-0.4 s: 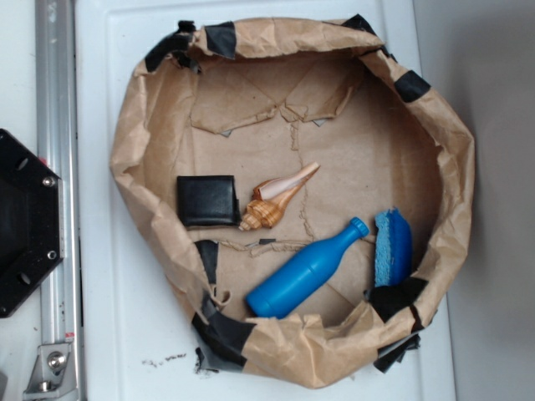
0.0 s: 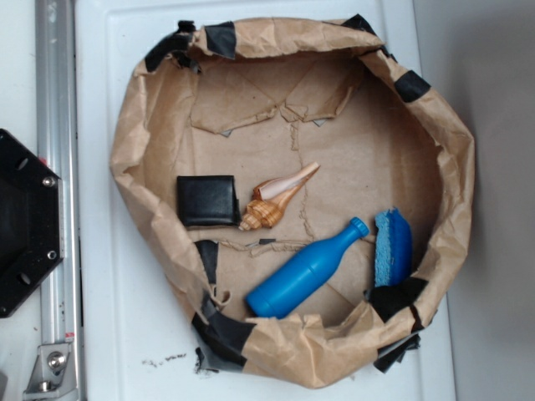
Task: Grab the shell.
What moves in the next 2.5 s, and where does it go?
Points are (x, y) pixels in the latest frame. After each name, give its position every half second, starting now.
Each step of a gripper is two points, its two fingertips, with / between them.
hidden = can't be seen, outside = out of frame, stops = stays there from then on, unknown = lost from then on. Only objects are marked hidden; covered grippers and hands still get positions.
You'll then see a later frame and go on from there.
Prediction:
blue plastic bottle: (303, 272) (303, 272) (303, 272) (303, 272) (328, 287) (329, 287)
black robot gripper: outside outside outside (258, 151)/(258, 226) (316, 159)/(316, 234) (303, 180)/(303, 219)

